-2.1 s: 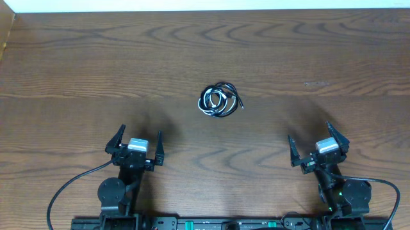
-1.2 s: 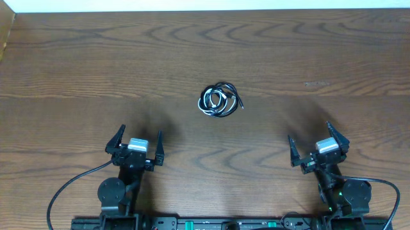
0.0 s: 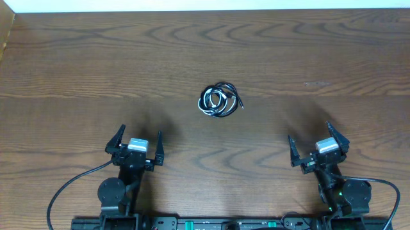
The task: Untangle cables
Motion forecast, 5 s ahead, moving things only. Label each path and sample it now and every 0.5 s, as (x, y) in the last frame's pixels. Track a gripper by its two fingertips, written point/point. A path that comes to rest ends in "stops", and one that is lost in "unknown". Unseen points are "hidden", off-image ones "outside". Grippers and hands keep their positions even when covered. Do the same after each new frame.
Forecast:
robot's left gripper: (126, 126)/(160, 133) (128, 128)/(161, 135) (132, 123)/(164, 130) (128, 105)/(162, 107) (149, 67)/(180, 68) (164, 72)/(188, 67) (179, 94)/(195, 84) (191, 110)/(203, 101) (198, 112)/(210, 104) (201, 111)/(208, 106) (201, 107)/(205, 105)
robot's right gripper: (290, 136)/(325, 124) (288, 136)/(323, 124) (291, 138)/(327, 123) (287, 123)/(322, 105) (281, 94)/(311, 82) (277, 96)/(302, 90) (280, 96)/(309, 93) (281, 99)/(311, 97) stops

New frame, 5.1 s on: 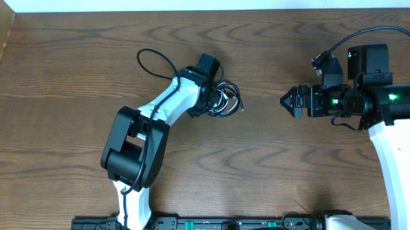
black cable: (223, 99) (225, 107) (224, 110) (218, 105) (214, 101) (213, 99) (214, 98) (217, 98) (244, 94) (256, 103) (259, 111)
second black cable: (222, 98) (225, 106) (224, 109) (218, 104) (214, 101) (213, 98) (214, 98) (217, 98) (245, 94) (256, 103) (259, 111)
white cable: (219, 102) (224, 108) (226, 110) (223, 107) (221, 104) (220, 102) (218, 101) (217, 100) (247, 95) (256, 104) (261, 111)
robot's left gripper: (201, 108)/(205, 106) (203, 109)/(204, 108) (216, 98)/(217, 98) (216, 86)/(217, 86) (213, 84)/(214, 84) (215, 81)/(216, 80) (216, 76)/(216, 75) (215, 76)/(216, 75) (191, 92)/(192, 91) (193, 96)/(194, 96) (217, 93)/(226, 91)
robot's right gripper: (282, 100)/(312, 98) (282, 99)/(312, 97) (283, 84)/(312, 87) (270, 81)/(295, 83) (245, 82)/(266, 83) (232, 75)/(243, 79) (220, 74)/(229, 78) (219, 82)/(219, 82) (264, 90)/(264, 90) (271, 95)/(271, 95) (264, 88)/(264, 88)

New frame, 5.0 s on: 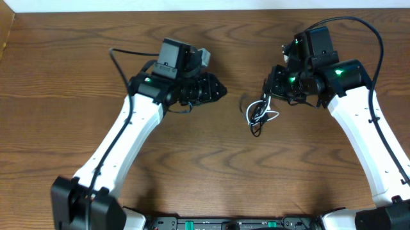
white cable: (261, 111) (260, 114) (261, 115) (256, 113) (251, 112) (251, 114) (260, 119) stops
robot's left gripper: (217, 93)/(226, 91) (245, 100)/(253, 99) (250, 108)/(258, 109) (245, 114)/(246, 114) (225, 82)/(226, 82) (206, 99)/(207, 99) (202, 106)/(217, 101) (232, 116)/(244, 111) (245, 117)/(256, 113) (250, 116)/(260, 117) (254, 116)/(264, 118)
robot's right gripper: (264, 88)/(264, 88) (262, 91)/(262, 91) (262, 92)/(262, 92) (266, 94)/(266, 94) (282, 101)/(282, 101) stops

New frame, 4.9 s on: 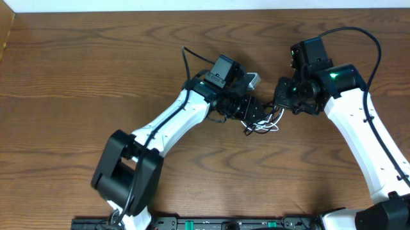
black cable: (261, 118) (259, 119) (258, 121) (248, 115) (245, 112) (244, 113) (242, 113) (239, 113) (250, 115) (258, 118) (256, 120)
second black cable: (261, 118) (259, 119) (258, 120) (248, 115) (245, 111) (244, 112) (242, 112) (239, 112) (252, 114) (264, 116) (266, 115)
white cable: (261, 120) (261, 121) (261, 122) (256, 117) (250, 113) (246, 113) (245, 114) (242, 114) (255, 117) (264, 119) (263, 118)
robot's left gripper: (255, 115)/(264, 117) (257, 121)/(266, 123) (263, 127)/(263, 128) (252, 121)/(253, 121) (247, 104)/(247, 104) (247, 105)/(247, 105) (246, 105)/(246, 105) (244, 105)/(245, 105) (230, 97)/(231, 96) (202, 108)/(203, 108) (203, 105)/(218, 100)
robot's right gripper: (281, 101)/(281, 101) (281, 101)/(281, 101) (281, 101)/(281, 101) (281, 100)/(283, 100) (264, 89)/(277, 91) (254, 88)/(265, 90) (240, 89)/(250, 89) (247, 92)/(247, 92) (272, 101)/(272, 101) (308, 94)/(308, 94) (288, 97)/(288, 97)

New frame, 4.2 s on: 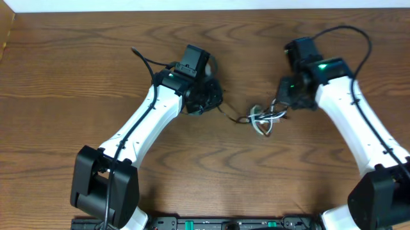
black cable: (259, 116) (257, 118) (256, 120) (255, 120) (256, 109) (262, 101) (272, 98) (281, 95) (284, 96) stops
second black cable: (263, 116) (265, 116) (267, 115) (268, 112) (262, 102) (265, 95) (274, 94) (283, 93) (285, 94) stops
white cable: (265, 119) (263, 119) (262, 118) (261, 118) (258, 119) (257, 120) (257, 121) (257, 123) (258, 124) stops
robot's left gripper: (217, 103)/(218, 103) (199, 107)/(202, 106) (215, 106)/(229, 102) (231, 123)/(244, 121) (230, 124)/(243, 123) (230, 114)/(243, 112) (232, 110)/(245, 106) (239, 107)/(249, 105) (243, 100)/(258, 106) (267, 103)/(282, 118) (279, 97)/(294, 112)
robot's right gripper: (291, 100)/(291, 100) (303, 94)/(303, 94) (283, 98)/(283, 98) (273, 91)/(273, 91) (262, 78)/(262, 78) (271, 70)/(271, 70) (279, 55)/(279, 55) (295, 60)/(295, 60) (304, 60)/(304, 60) (304, 64)/(304, 64) (304, 64)/(304, 64)

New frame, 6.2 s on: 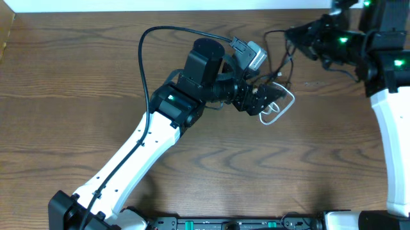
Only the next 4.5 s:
black cable: (275, 69) (257, 73) (257, 87) (236, 91) (215, 93) (213, 93) (212, 93) (208, 91) (211, 80) (234, 89)
second black cable: (275, 69) (257, 73) (257, 86) (233, 88) (213, 87) (212, 84) (210, 84) (206, 84) (208, 80) (231, 93)
white cable: (275, 104) (241, 114) (246, 117) (233, 125) (234, 128) (234, 128) (234, 128) (231, 123) (263, 84) (324, 79)
robot's left gripper: (260, 72)/(281, 93) (258, 65)/(267, 71) (244, 73)/(245, 73) (211, 62)/(212, 62) (211, 59)/(212, 59) (206, 59)/(207, 59) (206, 63)/(207, 62) (196, 62)/(197, 62) (181, 70)/(182, 70) (161, 87)/(162, 86)
robot's right gripper: (283, 35)/(283, 35) (265, 34)/(265, 34) (299, 56)/(299, 56) (317, 63)/(331, 69) (281, 80)/(301, 82) (238, 100)/(252, 98) (224, 116)/(232, 113) (237, 117)/(237, 117) (286, 49)/(286, 49) (384, 23)/(384, 23)

